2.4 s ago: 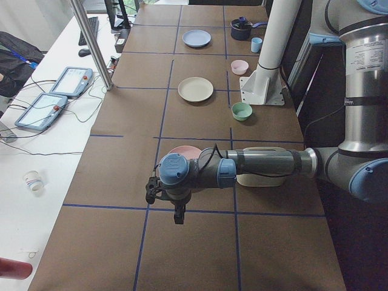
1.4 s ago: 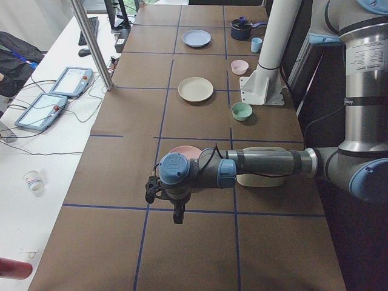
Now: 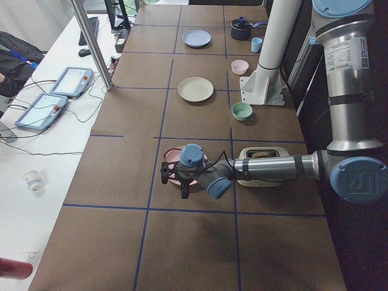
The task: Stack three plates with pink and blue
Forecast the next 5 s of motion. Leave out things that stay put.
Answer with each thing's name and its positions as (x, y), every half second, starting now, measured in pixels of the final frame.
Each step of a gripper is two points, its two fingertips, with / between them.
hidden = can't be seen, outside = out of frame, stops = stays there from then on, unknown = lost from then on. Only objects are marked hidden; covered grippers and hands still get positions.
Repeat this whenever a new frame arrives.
pink plate: (185, 165) (185, 165) (185, 164) (185, 161) (186, 156) (186, 137) (186, 113) (187, 89) (189, 83) (193, 87) (195, 89)
robot's left gripper: (184, 194)/(183, 176) (187, 190)/(187, 175) (189, 189)/(189, 177) (189, 183)/(189, 181) (189, 176)/(189, 175) (180, 155)/(179, 154) (180, 121)/(179, 120) (192, 96)/(191, 95) (200, 91)/(200, 91) (203, 95)/(200, 89) (202, 94)/(196, 82)
robot's right gripper: outside outside outside outside outside outside (188, 5)/(189, 1) (188, 14)/(189, 10) (191, 21)/(192, 17) (191, 23)/(193, 19) (193, 29)/(194, 24)

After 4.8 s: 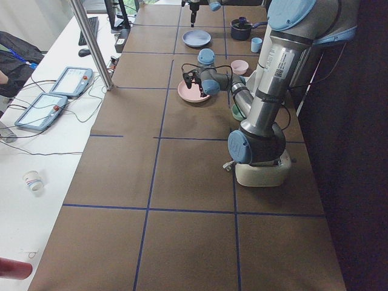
blue plate: (196, 38) (196, 38) (196, 38) (196, 38) (196, 38) (190, 42) (185, 46) (180, 49) (184, 61) (189, 73) (194, 86)
robot's left gripper: (202, 96)/(197, 84) (201, 90)/(196, 77) (201, 90)/(196, 77) (201, 91)/(195, 79) (199, 92)/(194, 79) (194, 104)/(191, 91) (183, 122)/(183, 108) (170, 146)/(174, 131) (163, 167)/(168, 150) (162, 170)/(167, 154) (162, 171)/(167, 154)
robot's right gripper: (192, 26)/(194, 21) (196, 32)/(197, 27) (197, 32)/(198, 28) (197, 32)/(198, 31) (196, 31)/(196, 30) (191, 29)/(191, 28) (183, 30)/(183, 29) (181, 41)/(181, 41) (193, 62)/(193, 62) (198, 68)/(198, 68) (198, 69)/(199, 67)

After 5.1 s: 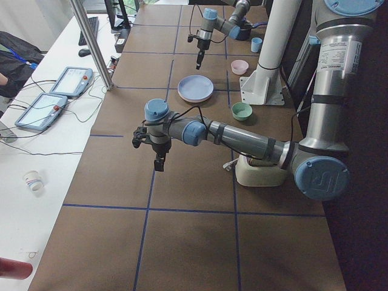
robot's left gripper: (162, 171)/(167, 154) (158, 177)/(163, 160) (155, 202)/(160, 182) (161, 213)/(164, 191) (166, 215)/(169, 193) stops
robot's right gripper: (198, 69)/(199, 66) (193, 56)/(195, 51) (185, 31)/(184, 25) (183, 14)/(181, 8) (182, 5)/(181, 1) outside outside stops

